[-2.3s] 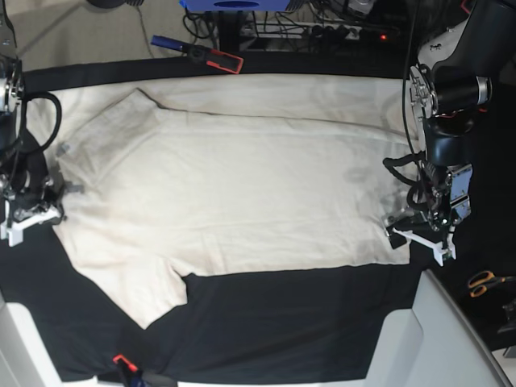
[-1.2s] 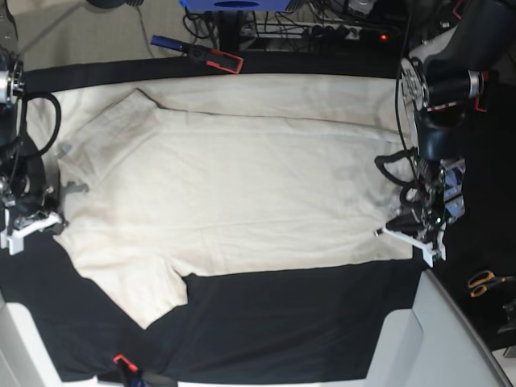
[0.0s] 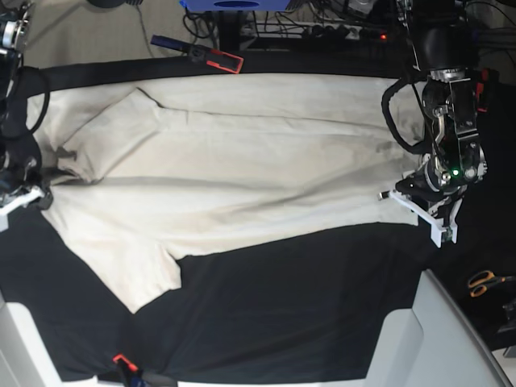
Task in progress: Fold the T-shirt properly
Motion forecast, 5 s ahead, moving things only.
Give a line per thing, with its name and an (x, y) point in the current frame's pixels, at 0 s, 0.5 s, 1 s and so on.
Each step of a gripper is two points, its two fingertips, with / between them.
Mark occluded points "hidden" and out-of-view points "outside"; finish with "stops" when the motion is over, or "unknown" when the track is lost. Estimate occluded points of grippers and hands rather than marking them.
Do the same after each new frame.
robot's left gripper: (412, 204)/(411, 205) (414, 198)/(413, 198) (414, 199)/(413, 199) (414, 199)/(413, 199) (414, 199)/(413, 199) (414, 200)/(413, 200) (414, 200)/(413, 200) (418, 198)/(417, 199) (432, 184)/(422, 188) (459, 199)/(435, 211) (437, 195)/(413, 208)
robot's right gripper: (45, 212)/(44, 211) (55, 213)/(38, 205) (72, 250)/(50, 239) (78, 235)/(55, 226) (68, 231)/(66, 230) (66, 240)/(65, 240) (68, 238)/(67, 238) stops

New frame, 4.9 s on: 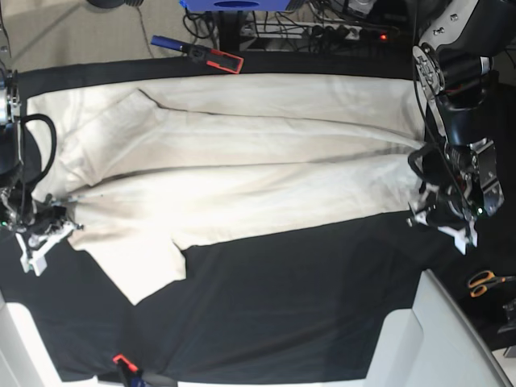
cream T-shirt: (218, 165) (218, 165) (218, 165) (220, 167) (222, 168) (227, 177) (229, 183) (227, 177) (222, 166) (221, 160) (224, 165)
robot's left gripper: (440, 202)/(416, 216) (433, 199)/(409, 211) (418, 206)/(405, 211) (409, 210)/(407, 211) (416, 229)/(415, 229) (428, 261)/(427, 261) (436, 264)/(435, 264) (439, 258)/(437, 259) (433, 223)/(432, 223) (430, 203)/(428, 203) (437, 234)/(436, 234)
robot's right gripper: (70, 236)/(69, 236) (70, 236)/(69, 236) (70, 236)/(69, 236) (70, 236)/(69, 236) (72, 251)/(71, 251) (62, 270)/(61, 270) (64, 283)/(63, 283) (61, 272)/(60, 271) (65, 241)/(64, 241) (65, 233)/(64, 232) (65, 254)/(64, 253)

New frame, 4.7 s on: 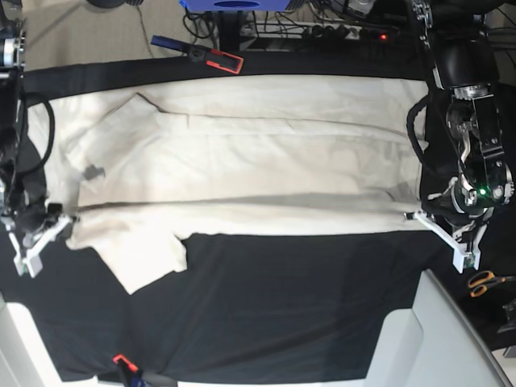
cream T-shirt: (224, 163) (223, 166) (221, 163) (219, 154) (219, 149) stops
robot's left gripper: (436, 228)/(434, 229) (439, 233)/(438, 234) (439, 227)/(438, 228) (432, 185)/(430, 185) (431, 175)/(429, 175) (430, 169)/(429, 169) (429, 161)/(428, 161) stops
robot's right gripper: (68, 239)/(67, 239) (59, 266)/(58, 266) (54, 264)/(53, 264) (53, 228)/(52, 228) (52, 211)/(51, 211) (60, 199)/(59, 199) (60, 191)/(59, 191) (59, 192)/(59, 192) (52, 188)/(50, 187) (55, 218)/(33, 213) (103, 262)/(82, 260)

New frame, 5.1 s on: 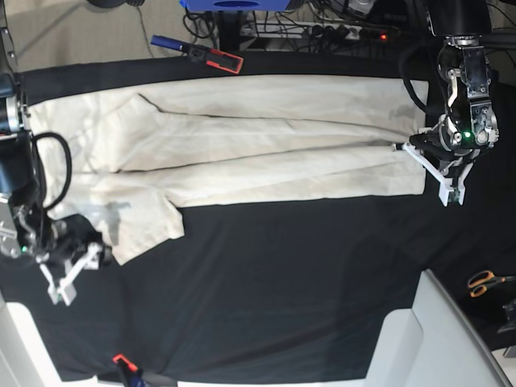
robot's left gripper: (426, 161)/(424, 161) (426, 161)/(424, 161) (426, 162)/(424, 162) (426, 162)/(425, 162) (427, 162)/(425, 162) (429, 162)/(427, 162) (430, 153)/(428, 153) (429, 148)/(428, 148) (428, 145)/(427, 144) (427, 137)/(425, 137) (420, 136)/(419, 136)
robot's right gripper: (107, 264)/(85, 263) (115, 242)/(93, 241) (104, 240)/(103, 240) (109, 254)/(109, 254) (91, 231)/(90, 231) (74, 203)/(74, 203) (74, 170)/(73, 170) (88, 151)/(88, 151) (94, 140)/(94, 140) (95, 136)/(94, 136) (102, 134)/(102, 134)

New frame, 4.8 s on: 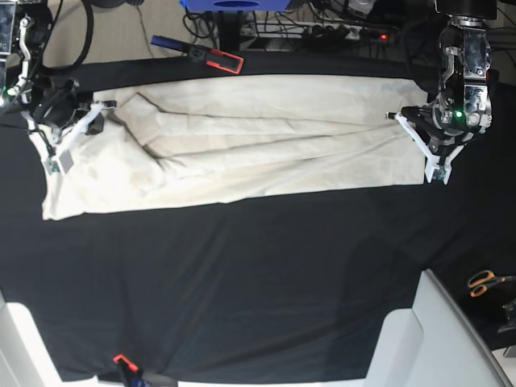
robot's left gripper: (419, 135)/(417, 135) (435, 140)/(418, 137) (484, 180)/(455, 183) (442, 171)/(442, 171) (410, 172)/(410, 172) (417, 173)/(417, 173) (468, 194)/(468, 194) (473, 142)/(464, 143) (459, 133)/(427, 138) (437, 126)/(408, 134) (432, 137)/(400, 142)
robot's right gripper: (100, 135)/(99, 135) (95, 136)/(74, 133) (84, 188)/(62, 186) (60, 215)/(59, 215) (71, 206)/(70, 206) (52, 209)/(51, 208) (46, 211)/(46, 211) (44, 177)/(44, 177) (48, 153)/(48, 153) stops

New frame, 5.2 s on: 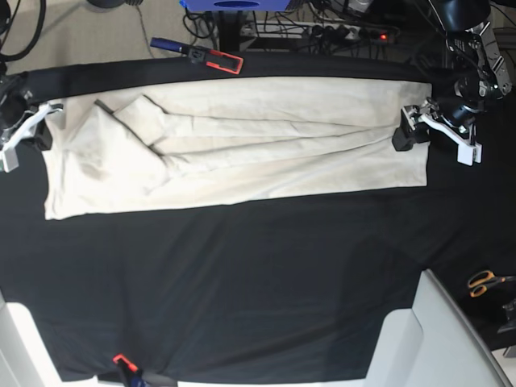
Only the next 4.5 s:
cream T-shirt: (227, 141) (228, 142) (229, 142) (220, 143) (201, 143) (186, 143) stops
robot's left gripper: (427, 139)/(395, 145) (415, 140)/(394, 144) (401, 140)/(399, 140) (374, 153)/(371, 152) (287, 161)/(284, 160) (247, 144)/(244, 143) (248, 158)/(245, 157) (247, 160)/(244, 158) (226, 167)/(183, 142) (217, 223)/(171, 194)
robot's right gripper: (48, 153)/(47, 153) (48, 154)/(47, 154) (48, 154)/(47, 154) (48, 151)/(47, 151) (47, 155)/(46, 155) (46, 159)/(46, 159) (46, 159)/(46, 159) (46, 159)/(46, 159) (46, 159)/(46, 159) (59, 161)/(58, 161)

